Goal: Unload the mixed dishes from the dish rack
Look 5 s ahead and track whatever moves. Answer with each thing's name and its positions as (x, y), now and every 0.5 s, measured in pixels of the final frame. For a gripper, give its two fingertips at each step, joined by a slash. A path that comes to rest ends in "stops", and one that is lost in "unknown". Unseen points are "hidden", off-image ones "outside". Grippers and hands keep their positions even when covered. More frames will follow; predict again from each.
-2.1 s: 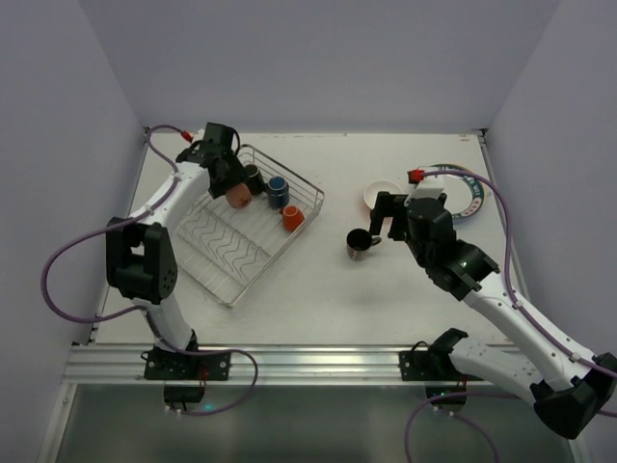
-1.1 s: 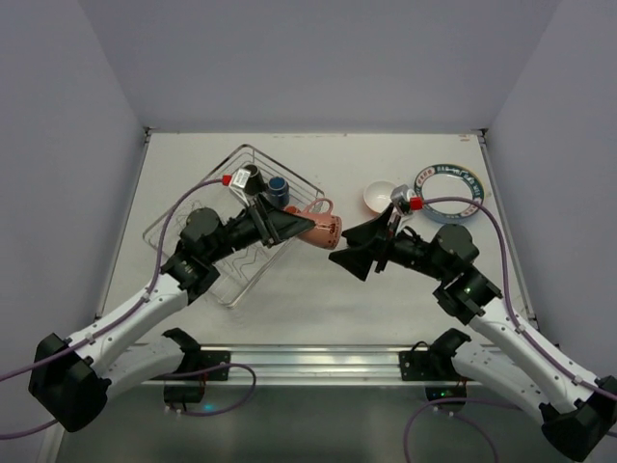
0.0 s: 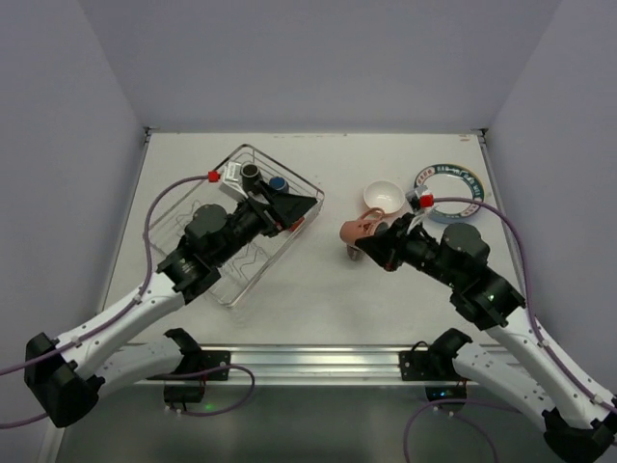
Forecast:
pink mug: (363, 230) (381, 234) (392, 243) (401, 251) stops
robot's left gripper: (298, 208)/(314, 200) (235, 206)/(267, 209) (220, 235)/(255, 241) (217, 235)/(254, 241) (216, 232)/(253, 236) (222, 202)/(254, 188) (241, 172)/(265, 150) (239, 188)/(259, 169) (240, 186)/(254, 174) (239, 189)/(252, 176) (235, 183)/(250, 169)
robot's right gripper: (358, 239)/(359, 238) (400, 236)/(402, 236) (395, 244)/(397, 244) (389, 251)/(392, 251) (386, 244)/(400, 245) (393, 220)/(427, 226) stops

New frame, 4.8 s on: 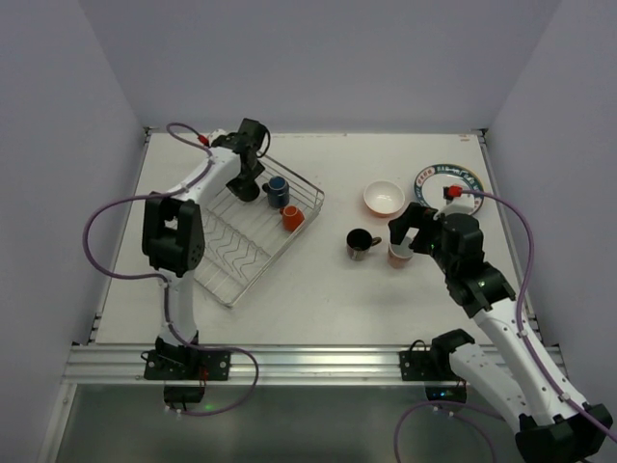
black mug with brown interior: (247, 186) (271, 177) (315, 212) (330, 232) (337, 238) (359, 231) (407, 219) (442, 238) (441, 250) stops
robot's left gripper: (236, 191)/(250, 177) (253, 177)/(269, 164) (315, 215)/(317, 214) (329, 235)/(327, 232) (336, 244)/(335, 236) (330, 247)/(330, 231) (253, 215)/(278, 206) (225, 237)/(260, 242) (218, 244)/(253, 250) stops
robot's right gripper: (391, 222)/(423, 228) (385, 225)/(415, 227) (361, 250)/(373, 228) (350, 259)/(353, 240) (335, 253)/(337, 240) (337, 249)/(338, 247) (396, 219)/(398, 219) (434, 237)/(436, 237) (428, 249)/(430, 249) (430, 251)/(432, 251) (429, 247)/(438, 248)

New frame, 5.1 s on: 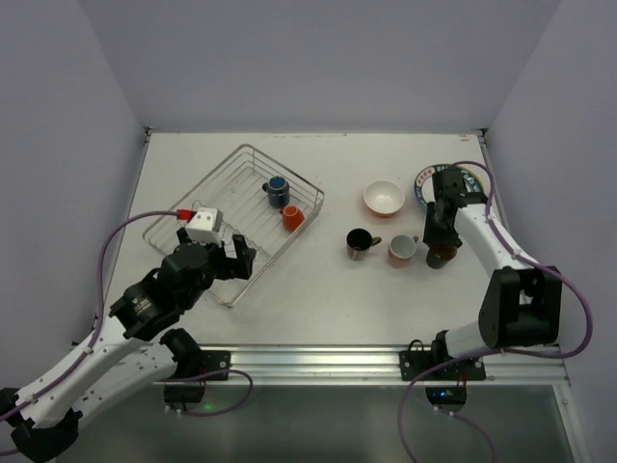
blue mug: (277, 192) (277, 192) (277, 192) (277, 192) (276, 192) (273, 194) (268, 197) (267, 194) (288, 208) (306, 245) (310, 255)
robot's left gripper: (218, 245)/(253, 250) (233, 240)/(268, 238) (269, 188)/(295, 171) (264, 195)/(284, 180) (264, 200)/(284, 186) (261, 201)/(279, 189) (257, 204)/(275, 193) (246, 188)/(268, 177) (302, 206)/(318, 214) (315, 246)/(317, 254) (316, 253)/(315, 256)
robot's right gripper: (431, 244)/(442, 246) (427, 204)/(462, 215) (417, 206)/(449, 217) (418, 204)/(450, 214) (418, 204)/(449, 214) (417, 204)/(448, 214) (416, 204)/(447, 213) (410, 206)/(440, 212) (365, 244)/(372, 235) (338, 284)/(332, 266) (332, 280)/(329, 260)

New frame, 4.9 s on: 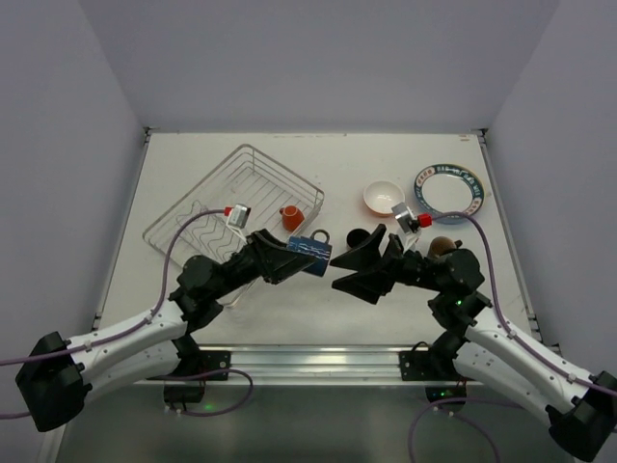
blue mug: (309, 255) (313, 257) (316, 259) (331, 262) (336, 278) (335, 288) stops
robot's left gripper: (316, 252)/(315, 256) (319, 256)/(318, 255) (317, 260)/(316, 255) (278, 236)/(304, 231) (216, 236)/(253, 239) (213, 248)/(249, 255) (213, 248)/(249, 255) (231, 240)/(268, 243) (263, 192)/(296, 191) (268, 217)/(297, 207) (274, 224)/(300, 213)
robot's right gripper: (332, 282)/(329, 262) (315, 278)/(316, 266) (311, 272)/(311, 270) (331, 264)/(332, 263) (328, 283)/(330, 282) (323, 291)/(325, 290) (318, 292)/(332, 289) (321, 267)/(356, 263) (352, 265)/(388, 263) (359, 270)/(395, 267) (360, 271)/(396, 267)

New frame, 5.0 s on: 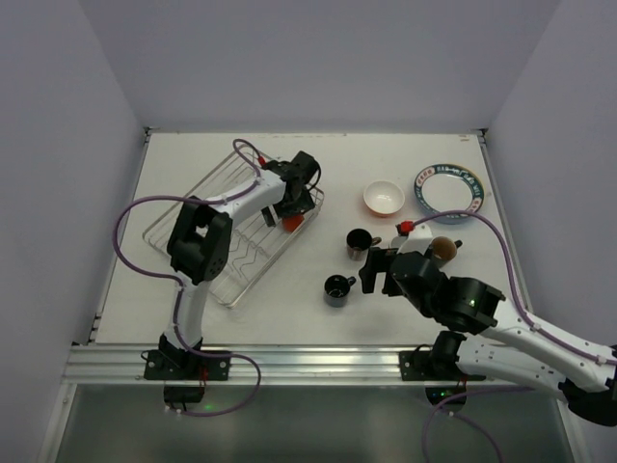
small orange cup: (292, 218) (293, 219) (293, 220) (290, 223) (288, 212) (300, 213) (306, 222) (312, 229) (324, 233) (351, 246) hidden
robot's left gripper: (274, 224)/(300, 213) (278, 225)/(302, 214) (283, 226)/(301, 216) (279, 230)/(296, 218) (274, 215)/(291, 199) (293, 218)/(307, 201) (312, 233)/(320, 215) (318, 237)/(323, 220) (324, 239)/(324, 223) (284, 224)/(297, 206) (206, 208)/(238, 204)
robot's right gripper: (361, 271)/(396, 267) (357, 271)/(392, 268) (358, 271)/(393, 268) (361, 271)/(395, 268) (357, 265)/(389, 264) (333, 258)/(356, 250) (315, 255)/(326, 236) (311, 250)/(317, 234) (310, 246)/(310, 244) (336, 256)/(337, 253) (372, 270)/(374, 268)

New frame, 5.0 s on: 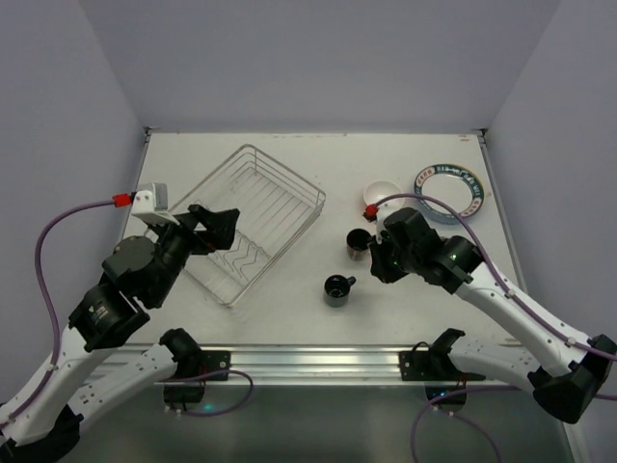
robot's left gripper: (202, 211)/(236, 209) (200, 224)/(238, 228) (199, 225)/(238, 230) (200, 225)/(238, 231) (199, 224)/(237, 230) (198, 224)/(236, 230) (198, 224)/(237, 228) (181, 222)/(220, 219) (157, 222)/(196, 212) (136, 227)/(175, 213) (138, 234)/(177, 223)
robot's right gripper: (374, 270)/(377, 269) (377, 293)/(379, 291) (383, 300)/(385, 298) (378, 298)/(380, 295) (375, 300)/(376, 297) (371, 302)/(377, 293) (365, 306)/(381, 278) (367, 274)/(390, 247) (427, 228)/(469, 231) (466, 247)/(510, 255) (474, 258)/(517, 264)

